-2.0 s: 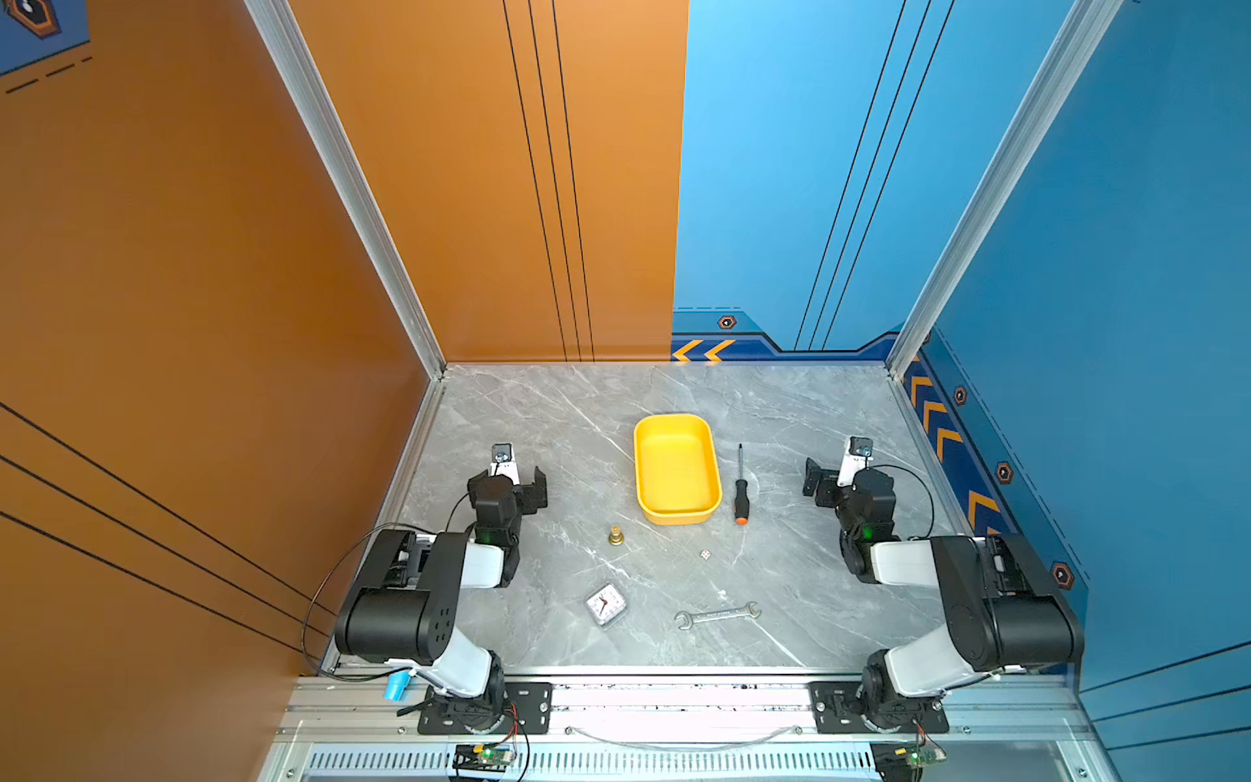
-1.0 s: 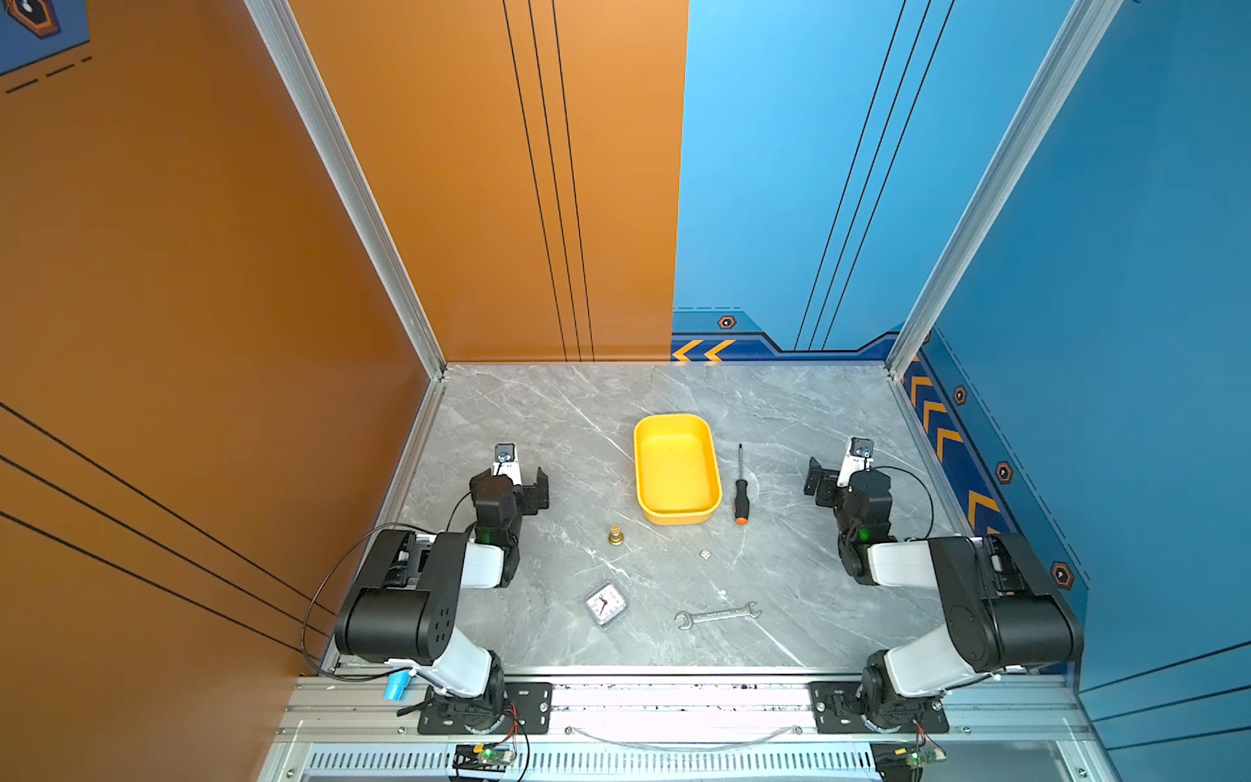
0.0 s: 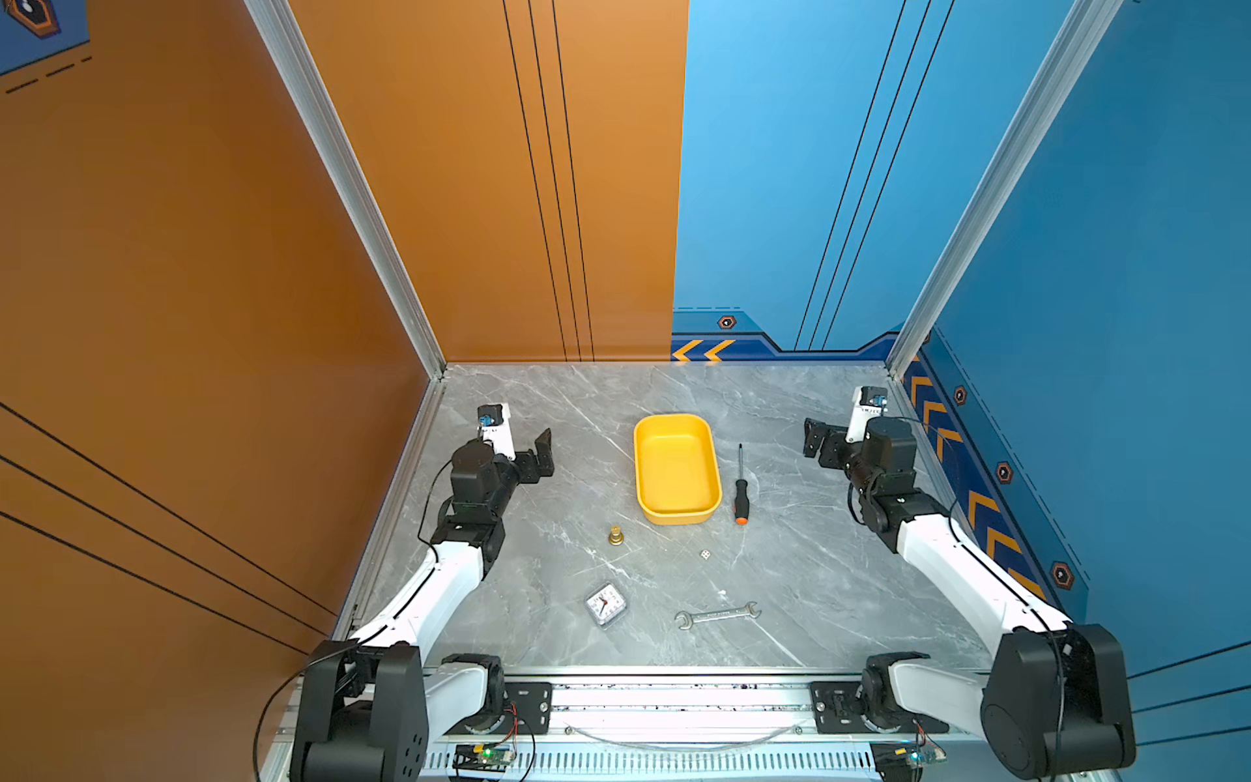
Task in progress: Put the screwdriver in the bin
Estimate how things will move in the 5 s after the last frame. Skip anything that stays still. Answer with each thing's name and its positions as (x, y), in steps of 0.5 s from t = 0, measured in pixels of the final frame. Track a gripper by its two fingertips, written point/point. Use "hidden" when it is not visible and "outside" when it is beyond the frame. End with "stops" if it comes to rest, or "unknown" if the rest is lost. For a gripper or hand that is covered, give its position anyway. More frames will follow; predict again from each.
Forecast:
black-handled screwdriver: (741, 487) (741, 487) (741, 487) (741, 487) (741, 487) (741, 485) (752, 475) (738, 438) (706, 429) (696, 449) (688, 456)
left gripper: (541, 434)/(549, 428) (576, 454)/(580, 456) (589, 459)/(593, 465) (592, 461)/(596, 467) stops
right gripper: (807, 420)/(805, 428) (754, 469)/(747, 480) (738, 484)/(730, 495) (737, 490)/(732, 504) (740, 495)/(736, 508) (741, 497)/(737, 508) (752, 485)/(747, 494) (736, 453)/(730, 461) (704, 443)/(698, 451) (694, 461)/(689, 470) (686, 471)/(681, 480)

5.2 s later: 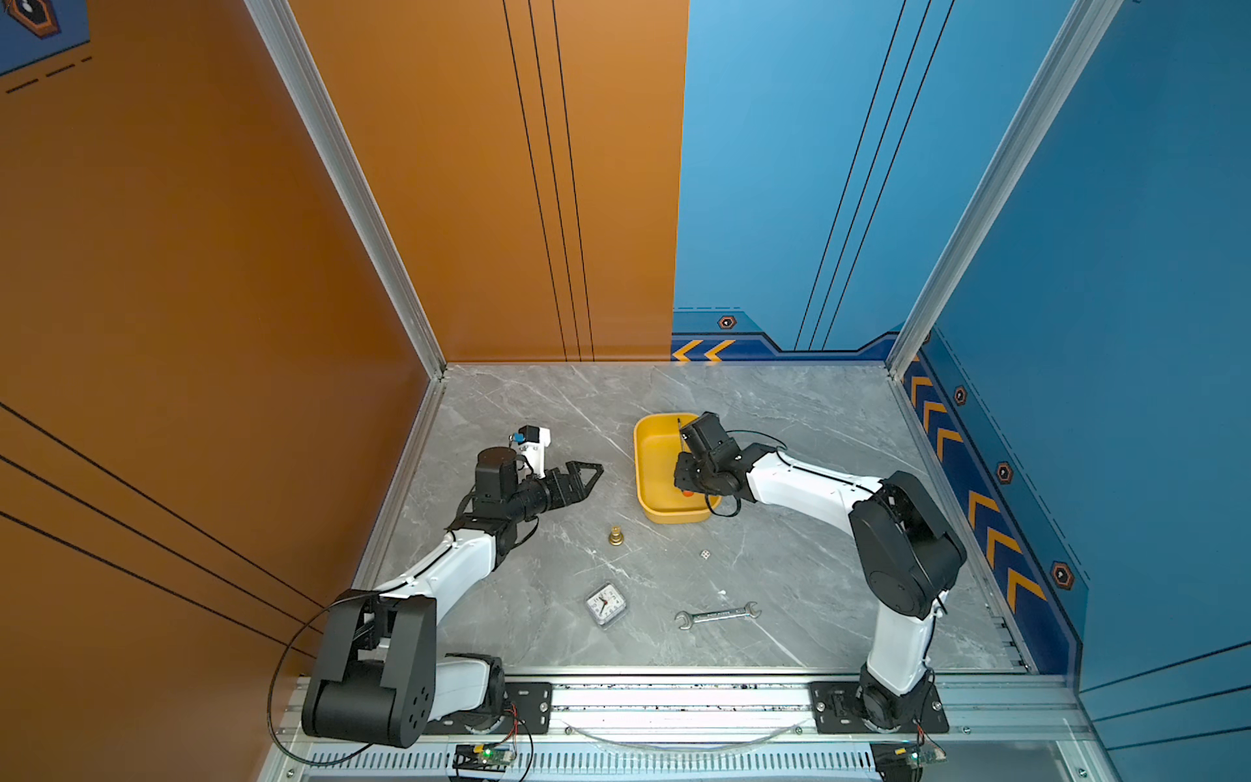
left gripper: (600, 463)/(604, 469) (600, 463)/(604, 469) (600, 465)/(604, 472) (599, 466)/(603, 474) (596, 469)/(601, 476) (593, 472)/(599, 478) (573, 470)/(580, 474) (546, 468)/(553, 468) stops
right gripper: (682, 475)/(678, 485) (676, 485)/(672, 495) (676, 486)/(671, 496) (682, 481)/(676, 492) (696, 467)/(691, 479) (710, 453)/(706, 466) (758, 468)/(755, 481) (799, 484)/(796, 497) (805, 472)/(801, 485) (812, 464)/(808, 476) (812, 463)/(808, 475)

